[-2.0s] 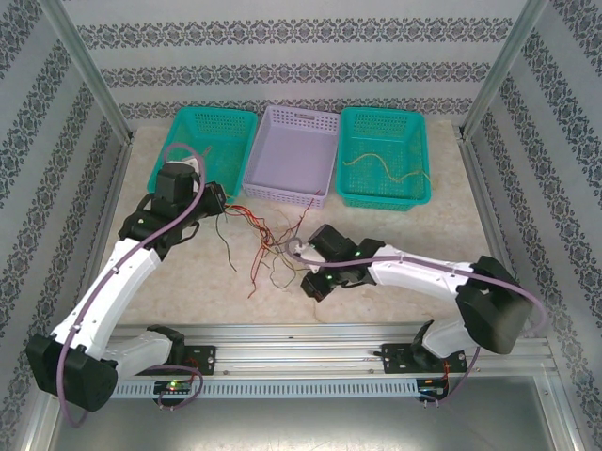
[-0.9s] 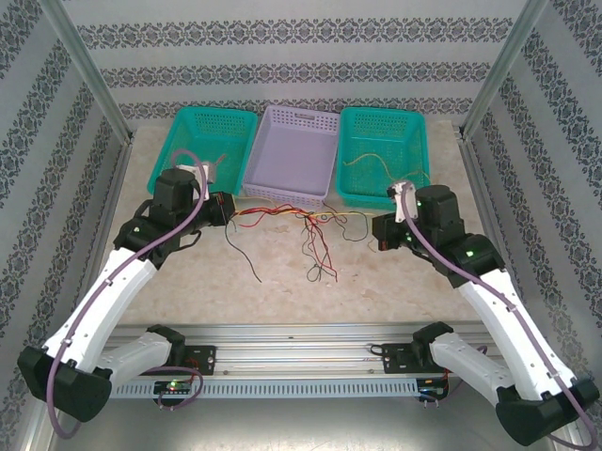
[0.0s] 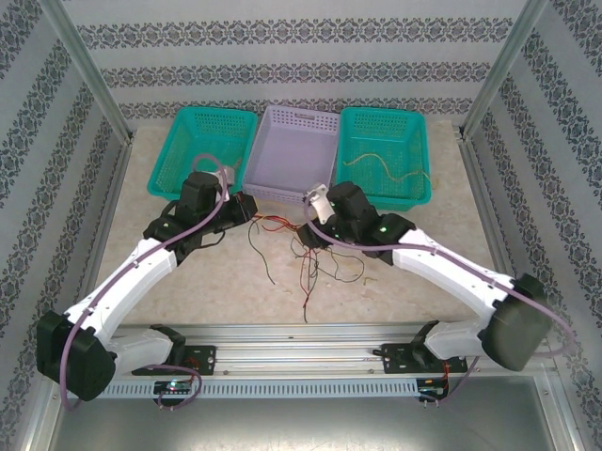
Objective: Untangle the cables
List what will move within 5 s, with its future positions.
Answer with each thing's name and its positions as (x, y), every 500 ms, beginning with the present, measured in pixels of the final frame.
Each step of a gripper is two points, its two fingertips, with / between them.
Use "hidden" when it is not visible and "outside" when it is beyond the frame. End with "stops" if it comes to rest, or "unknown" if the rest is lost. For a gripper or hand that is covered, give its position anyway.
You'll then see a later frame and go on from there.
yellow cable: (295, 240) (299, 240) (301, 241) (311, 236) (321, 223) (316, 217) (311, 212) (307, 210) (303, 209) (300, 207) (297, 207)
black cable: (274, 244) (277, 245) (278, 244) (289, 228) (306, 205) (302, 199) (298, 193) (293, 189) (287, 186) (284, 183) (282, 184)
black cable: (331, 261) (332, 268) (331, 276) stops
red cable: (290, 245) (291, 246) (291, 249) (298, 240) (313, 226) (315, 227) (317, 227) (316, 228) (315, 228) stops
red cable: (294, 233) (297, 236) (297, 241) (304, 234) (316, 217) (311, 213) (306, 209) (302, 209) (298, 209) (296, 209) (293, 210)
yellow cable: (315, 252) (318, 255) (321, 261) (326, 259) (328, 243) (319, 234) (310, 225) (306, 221) (304, 220) (301, 219) (299, 218)
robot's left gripper: (255, 204)/(256, 204) (262, 206)/(263, 206) (266, 208)/(267, 208) (253, 207)/(274, 201) (270, 231)/(286, 228) (294, 245)/(308, 246) (306, 247)/(307, 247) (304, 247)/(304, 247) stops
robot's right gripper: (300, 230)/(314, 219) (284, 228)/(297, 216) (278, 233)/(286, 225) (296, 218)/(297, 218) (310, 198)/(310, 198) (303, 187)/(304, 187) (307, 187)/(307, 187) (326, 183)/(338, 183) (308, 211)/(316, 208) (304, 221)/(312, 217) (300, 224)/(309, 220)

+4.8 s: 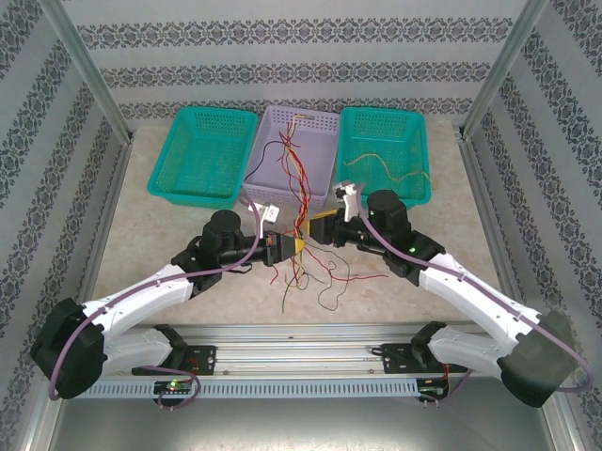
yellow cable: (298, 207) (295, 209) (294, 211) (319, 204) (344, 197) (354, 190) (361, 183) (368, 176) (370, 179) (357, 191) (331, 212)
black cable: (283, 182) (280, 187) (277, 193) (318, 205) (359, 217) (368, 210) (370, 198) (373, 187) (379, 206) (354, 204) (331, 220)
black cable: (310, 268) (312, 268) (310, 269) (302, 252) (294, 235) (289, 235) (285, 239) (280, 243) (287, 244) (280, 254) (280, 264)
black cable: (327, 275) (331, 275) (329, 276) (312, 261) (294, 245) (285, 246) (278, 250) (271, 254) (285, 248) (298, 237) (302, 247)
red cable: (312, 227) (309, 229) (309, 231) (301, 230) (293, 229) (292, 232) (292, 236) (292, 240) (303, 248) (315, 271) (324, 284)
red cable: (294, 209) (292, 211) (291, 214) (283, 217) (276, 220) (274, 223) (274, 226) (274, 228) (287, 235) (298, 251) (309, 275)
yellow cable: (300, 218) (297, 219) (296, 221) (286, 221) (276, 221) (274, 223) (274, 227) (274, 230) (290, 234) (307, 246) (308, 273)
robot's left gripper: (302, 243)/(303, 243) (303, 242)/(303, 242) (302, 244)/(303, 244) (290, 245)/(290, 246) (260, 232)/(260, 232) (215, 229)/(216, 229) (223, 237)/(224, 237) (262, 256)/(263, 256) (274, 258)/(275, 258) (281, 240)/(298, 245) (277, 211)/(298, 224)
robot's right gripper: (306, 223)/(315, 219) (300, 219)/(306, 217) (299, 214)/(301, 214) (352, 200)/(352, 200) (421, 206)/(421, 206) (466, 214)/(466, 214) (451, 197)/(451, 197) (411, 174)/(411, 174) (395, 174)/(395, 174) (381, 176)/(381, 176) (345, 189)/(345, 189)

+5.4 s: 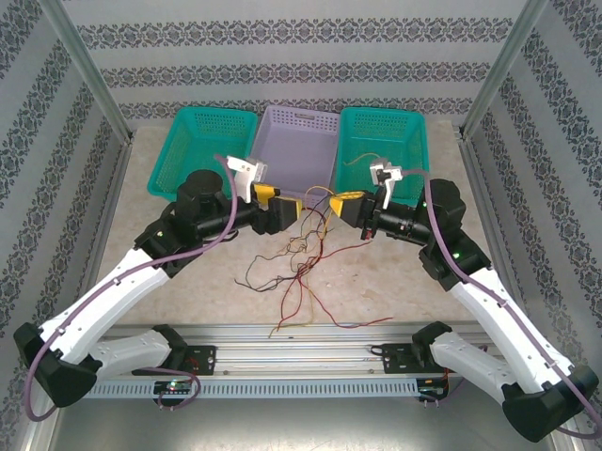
yellow cable: (312, 225) (308, 232) (306, 235) (288, 222) (291, 222) (294, 223) (289, 219) (272, 208) (256, 197) (210, 187) (161, 178)
black cable: (310, 229) (305, 235) (303, 235) (291, 221) (293, 220) (296, 220) (310, 217) (341, 210) (371, 203) (396, 190) (452, 197)
robot's left gripper: (280, 191)/(300, 203) (300, 196)/(307, 203) (304, 204)/(304, 204) (285, 183)/(285, 183) (291, 181)/(291, 181) (292, 180)/(292, 180) (291, 182)/(291, 182) (281, 182)/(281, 182) (239, 167)/(239, 167) (179, 147)/(179, 147) (114, 148)/(114, 148)
robot's right gripper: (331, 201)/(331, 201) (322, 210)/(322, 210) (319, 211)/(319, 211) (323, 214)/(330, 209) (298, 214)/(305, 208) (299, 198)/(305, 195) (306, 197)/(306, 197) (338, 190)/(338, 190) (438, 170)/(438, 170) (451, 160)/(451, 160) (502, 171)/(502, 171)

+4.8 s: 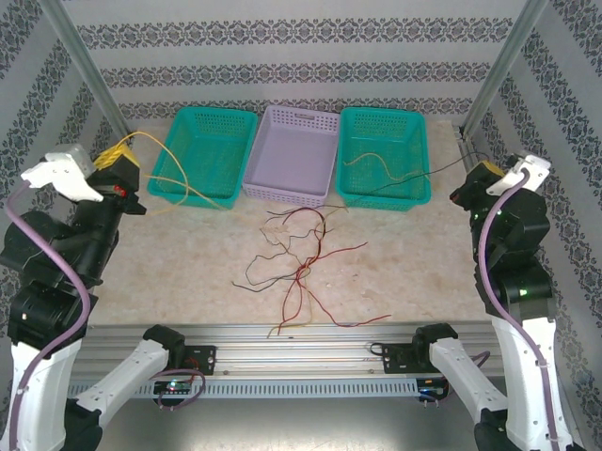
yellow cable: (170, 182) (148, 171) (165, 196) (182, 221) (209, 223) (200, 229) (211, 227) (218, 211) (256, 152) (328, 99) (371, 117)
black cable: (409, 180) (517, 222) (411, 169) (305, 116) (289, 115) (294, 157) (297, 170) (300, 176) stops
robot's left gripper: (128, 146)/(128, 146) (118, 148)/(118, 148) (148, 145)/(148, 145) (173, 176)/(173, 176) (181, 185)/(181, 185) (185, 187)/(185, 187) (194, 189)/(194, 189) (202, 167)/(202, 167) (231, 113)/(231, 113) (315, 36)/(315, 36) (359, 63)/(359, 63)
robot's right gripper: (484, 164)/(484, 164) (482, 160)/(482, 160) (435, 121)/(435, 121) (310, 75)/(310, 75) (301, 76)/(301, 76) (292, 135)/(292, 135) (304, 152)/(305, 152) (299, 154)/(312, 151) (329, 128)/(353, 126) (392, 158)/(422, 156) (424, 185)/(456, 183)

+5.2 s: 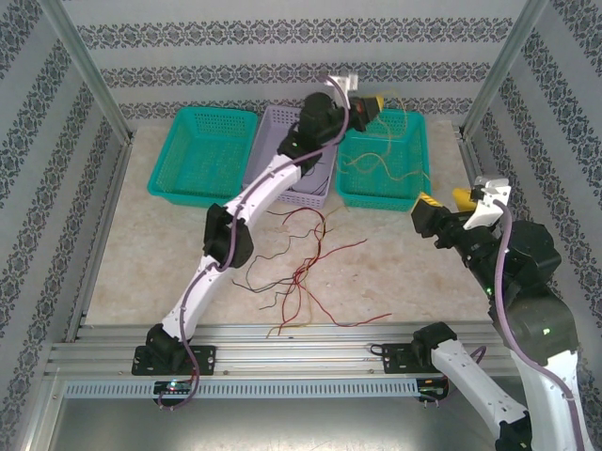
yellow cable: (378, 138) (374, 153) (370, 162) stops
black cable: (275, 262) (275, 262) (275, 262) (275, 262) (275, 262) (275, 262) (275, 262) (274, 264) (275, 265) (278, 260) (277, 249)
black cable: (298, 257) (298, 257) (298, 257) (298, 257) (298, 257) (298, 257) (298, 257) (295, 258) (296, 254) (305, 241) (308, 230)
red cable: (321, 277) (321, 277) (321, 277) (321, 277) (321, 277) (321, 277) (321, 277) (321, 277) (324, 265) (332, 234) (341, 224)
red cable: (307, 274) (307, 274) (307, 274) (307, 274) (307, 274) (307, 274) (307, 274) (307, 275) (308, 270) (309, 256) (300, 246)
yellow cable: (308, 272) (308, 272) (308, 272) (308, 272) (308, 272) (308, 272) (308, 272) (307, 272) (310, 259) (324, 223) (349, 204)
robot's left gripper: (378, 97)/(378, 97) (379, 126)/(386, 127) (369, 121)/(393, 126) (308, 121)/(340, 130) (265, 222)/(292, 227) (270, 263)/(288, 267) (275, 277)/(291, 283) (276, 278)/(288, 282) (279, 278)/(279, 278) (277, 274)/(277, 274) (254, 254)/(254, 254)
robot's right gripper: (420, 194)/(452, 191) (411, 206)/(443, 203) (409, 212)/(441, 209) (368, 233)/(394, 233) (326, 250)/(348, 249) (315, 238)/(332, 237) (314, 239)/(327, 238) (320, 241)/(324, 241) (319, 222)/(319, 222) (356, 182)/(356, 182) (385, 178)/(385, 178)

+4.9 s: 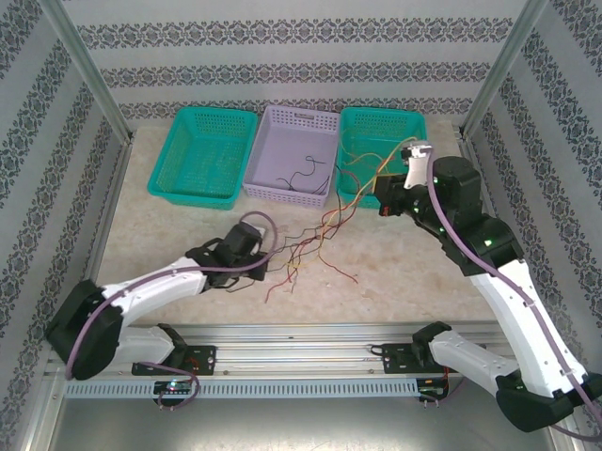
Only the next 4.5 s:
black cable: (283, 250) (250, 245) (220, 248) (223, 239) (227, 230) (235, 226) (250, 229) (252, 229) (241, 213) (227, 192)
black cable: (313, 230) (287, 227) (271, 227) (263, 235) (256, 243) (256, 249) (266, 252) (266, 252) (311, 242) (368, 230)
red cable: (339, 225) (352, 218) (384, 217) (357, 231) (330, 245) (315, 254) (318, 256) (318, 256) (321, 256) (325, 256)
red cable: (307, 247) (273, 243) (266, 234) (257, 239) (248, 244) (247, 250) (255, 255) (256, 255) (280, 257) (309, 260)
yellow cable: (345, 205) (362, 202) (399, 200) (373, 215) (347, 229) (334, 239) (338, 242) (339, 242) (344, 246) (350, 251)
robot's left gripper: (264, 261)/(264, 261) (226, 241)/(226, 241) (193, 224)/(193, 224) (188, 222)/(188, 222) (201, 212)/(201, 212) (226, 204)/(226, 204) (246, 203)/(246, 203) (249, 202)/(249, 202) (233, 193)/(233, 193) (189, 174)/(189, 174)
robot's right gripper: (376, 179)/(376, 179) (424, 182)/(424, 182) (464, 193)/(464, 193) (460, 195)/(460, 195) (396, 210)/(401, 211) (316, 221)/(329, 217) (263, 238)/(274, 225) (252, 250)/(260, 238) (302, 224)/(302, 224) (406, 204)/(406, 204)

